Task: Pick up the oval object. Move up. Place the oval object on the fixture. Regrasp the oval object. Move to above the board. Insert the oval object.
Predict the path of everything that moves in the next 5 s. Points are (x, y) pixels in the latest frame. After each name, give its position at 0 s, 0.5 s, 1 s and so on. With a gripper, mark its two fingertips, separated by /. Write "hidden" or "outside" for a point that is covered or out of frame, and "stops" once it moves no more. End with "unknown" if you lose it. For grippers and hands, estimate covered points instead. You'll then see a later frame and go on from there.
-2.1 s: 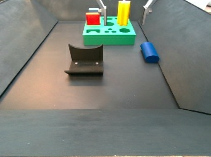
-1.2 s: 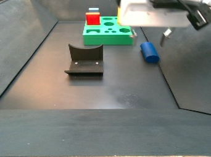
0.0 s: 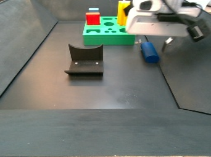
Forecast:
blue oval peg: (150, 52) (147, 52) (145, 51) (144, 52) (145, 52) (146, 49) (148, 40) (151, 30) (153, 19) (156, 8) (144, 13)
gripper: (138, 51)/(159, 52) (132, 57)/(153, 57) (133, 57)/(153, 57) (138, 58)/(148, 58) (140, 58)/(149, 58) (140, 55)/(150, 55) (142, 46)/(152, 46) (144, 36)/(155, 36) (147, 24)/(159, 24) (149, 13)/(161, 14) (136, 18)/(147, 19)

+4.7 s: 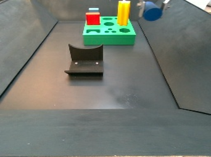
blue oval peg: (151, 11) (138, 14) (125, 17) (115, 14) (105, 12) (93, 13) (89, 21) (87, 32) (87, 45) (88, 55) (88, 56)
gripper: (143, 16)/(155, 17) (131, 20)/(142, 20) (119, 22)/(131, 23) (108, 21)/(120, 22) (98, 21)/(112, 21) (85, 20)/(99, 20) (78, 23)/(91, 23) (80, 45)/(92, 45) (80, 62)/(91, 62) (76, 64)/(95, 64) (71, 54)/(96, 54)

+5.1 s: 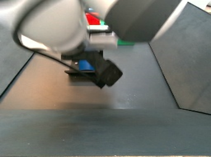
gripper: (70, 51)/(96, 50) (68, 34)/(95, 33) (69, 7)/(97, 5) (69, 6)/(97, 3) (69, 8)/(97, 4) (69, 6)/(98, 4) (69, 5)/(99, 4) (69, 4)/(99, 2) (72, 21)/(100, 18) (74, 39)/(100, 37) (76, 51)/(99, 50)

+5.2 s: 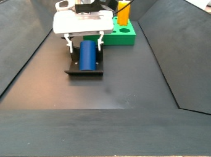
blue oval peg: (88, 56) (87, 53) (89, 40) (93, 23) (95, 8) hidden hidden hidden hidden hidden hidden
gripper: (75, 54)/(98, 52) (82, 53)/(92, 52) (85, 39)/(96, 37) (87, 21)/(99, 19) outside outside outside outside outside outside outside

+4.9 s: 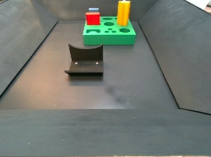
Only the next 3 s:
blue oval peg: hidden (111, 0) (111, 0) (112, 4) (109, 9) (110, 12) (110, 15)
gripper: outside outside outside outside (105, 5)/(113, 6) (103, 6)/(110, 6) (106, 13)/(113, 13)

